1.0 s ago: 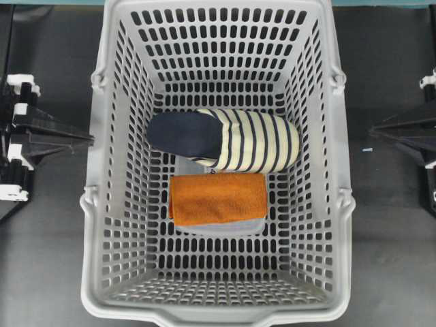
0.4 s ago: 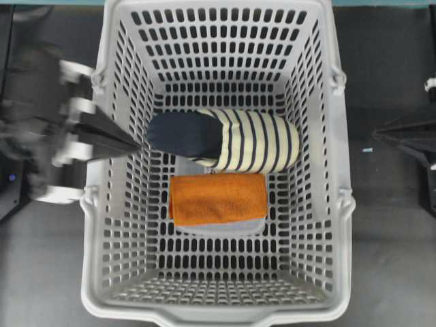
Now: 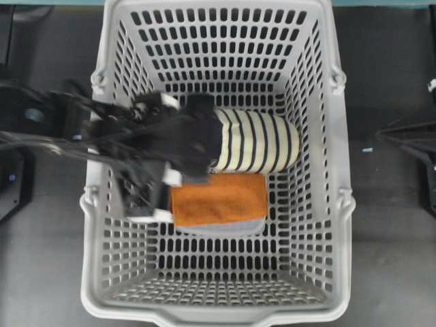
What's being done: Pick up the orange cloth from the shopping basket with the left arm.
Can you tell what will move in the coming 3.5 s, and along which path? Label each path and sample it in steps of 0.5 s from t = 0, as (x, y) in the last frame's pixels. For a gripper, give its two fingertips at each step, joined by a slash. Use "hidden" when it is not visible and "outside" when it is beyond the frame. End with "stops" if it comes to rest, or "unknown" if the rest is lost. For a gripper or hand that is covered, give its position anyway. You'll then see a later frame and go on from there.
orange cloth: (218, 199) (218, 199) (218, 199) (218, 198) (220, 197) (223, 193) (223, 188) (223, 187)
left gripper: (193, 148)/(185, 191) (214, 172)/(208, 223) (215, 174)/(210, 223) (213, 181)/(211, 211) (214, 189)/(213, 198) (219, 182)/(217, 191) (219, 174)/(217, 183) (218, 173)/(216, 182)

